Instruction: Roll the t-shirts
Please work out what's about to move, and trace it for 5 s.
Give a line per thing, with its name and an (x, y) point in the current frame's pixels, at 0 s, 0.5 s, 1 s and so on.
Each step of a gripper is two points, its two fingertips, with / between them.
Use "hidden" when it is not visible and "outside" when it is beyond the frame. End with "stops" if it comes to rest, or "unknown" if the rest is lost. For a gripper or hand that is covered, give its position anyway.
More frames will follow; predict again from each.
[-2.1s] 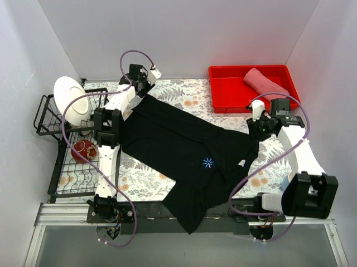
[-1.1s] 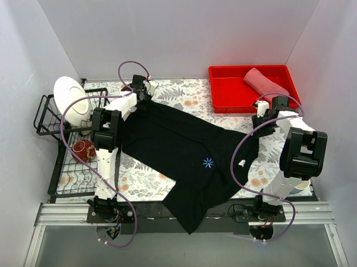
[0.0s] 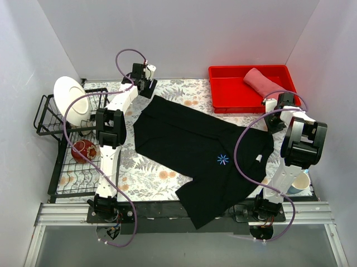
robot's left gripper: (138, 91)/(149, 95) (144, 104)/(151, 106) (145, 110)/(148, 111) (145, 100)/(153, 102) (145, 132)/(152, 134) (145, 130)/(152, 132) (146, 129)/(153, 131) stops
robot's right gripper: (270, 134)/(272, 133) (270, 134)/(272, 133) (272, 132)/(274, 132) (271, 122)/(278, 119) (233, 145)/(238, 142) (235, 145)/(240, 141) (238, 147)/(241, 144) (240, 140)/(240, 140) (236, 144)/(240, 141) (237, 145)/(241, 142) (240, 143)/(240, 143)

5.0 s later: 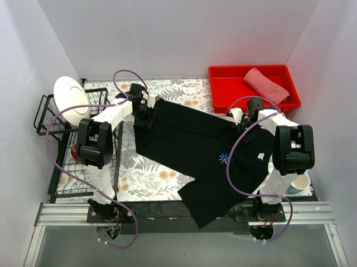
black t-shirt: (207, 154) (207, 154) (207, 154) (207, 154) (207, 155) (213, 153) stops
robot's left gripper: (147, 128)/(155, 130) (148, 127)/(155, 129) (149, 126)/(157, 128) (152, 115)/(157, 117) (148, 124)/(152, 125) (144, 135)/(148, 136) (144, 132)/(150, 134) (153, 143)/(158, 146) (149, 156)/(155, 160) (144, 159)/(146, 160) (141, 149)/(147, 153)
robot's right gripper: (240, 143)/(240, 143) (231, 145)/(231, 145) (222, 142)/(225, 140) (253, 130)/(256, 129) (260, 132)/(262, 131) (260, 119)/(263, 118) (261, 115)/(264, 112) (254, 130)/(258, 128) (254, 131)/(257, 129) (253, 131)/(257, 129) (252, 134)/(255, 132)

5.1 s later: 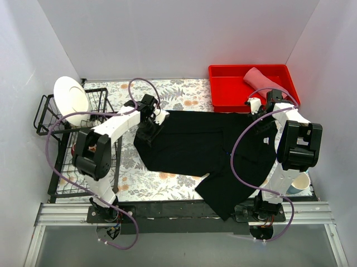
robot's left gripper: (147, 143)/(152, 146) (156, 149)/(160, 152) (154, 152)/(157, 155) (155, 153)/(155, 154) (152, 149)/(156, 153) (155, 151)/(158, 154) (155, 154)/(155, 154) (154, 150)/(158, 154) (156, 153)/(156, 154) (151, 151)/(151, 151) (145, 158)/(146, 159)

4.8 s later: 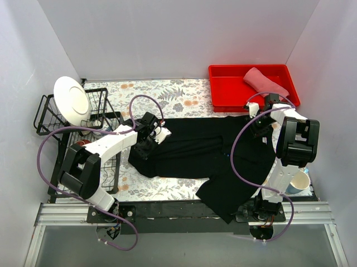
black t-shirt: (212, 156) (214, 155) (212, 153) (210, 152) (208, 149) (208, 149) (208, 149) (205, 150) (202, 151) (199, 152) (199, 152)
robot's left gripper: (145, 158)/(146, 159) (143, 159)/(145, 162) (149, 127)/(150, 127) (147, 116)/(148, 117) (140, 110)/(147, 113) (137, 138)/(143, 143) (170, 121)/(177, 125) (156, 118)/(163, 120) (149, 122)/(156, 125) (199, 136)/(203, 144) (209, 187)/(211, 197)
robot's right gripper: (249, 139)/(252, 138) (251, 135)/(254, 134) (253, 128)/(256, 127) (257, 127)/(260, 126) (258, 127)/(260, 125) (252, 137)/(255, 132) (239, 144)/(242, 138) (256, 122)/(261, 118) (243, 137)/(245, 130) (245, 124)/(250, 121) (262, 107)/(269, 106)

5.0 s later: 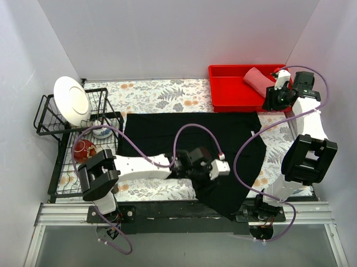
robot's left gripper: (209, 187)/(211, 197) (224, 215)/(225, 226) (229, 213)/(231, 222) (233, 214)/(234, 217) (227, 209)/(227, 211) (218, 203)/(218, 204) (223, 177)/(223, 178) (220, 174)/(221, 175) (221, 172)/(221, 172) (220, 172)/(221, 172) (189, 148)/(192, 150)
robot's right gripper: (263, 107)/(269, 106) (270, 105)/(278, 104) (270, 108)/(278, 107) (270, 110)/(277, 109) (271, 108)/(279, 107) (277, 108)/(285, 107) (242, 162)/(246, 156) (228, 178)/(228, 170) (221, 178)/(221, 170) (220, 173)/(220, 173) (223, 170)/(223, 170)

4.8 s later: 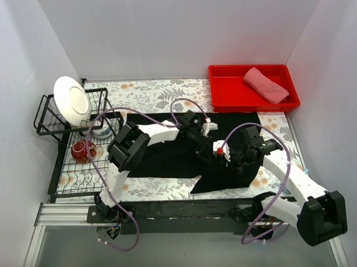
black t-shirt: (194, 149) (194, 148) (194, 147) (194, 147) (194, 147) (194, 147) (194, 148) (198, 149) (201, 150) stops
robot's left gripper: (208, 162)/(211, 163) (160, 150)/(162, 154) (130, 170)/(130, 176) (135, 170)/(135, 175) (139, 168)/(139, 173) (202, 131)/(203, 132) (231, 159)/(232, 159) (241, 158)/(242, 159) (248, 159)/(251, 161) (192, 135)/(196, 139) (130, 180)/(130, 188)
robot's right gripper: (220, 171)/(220, 171) (226, 168)/(226, 168) (230, 167)/(230, 167) (238, 176)/(238, 176) (241, 182)/(241, 182) (234, 171)/(234, 171) (233, 175)/(233, 175) (236, 177)/(236, 177) (238, 175)/(238, 175) stops

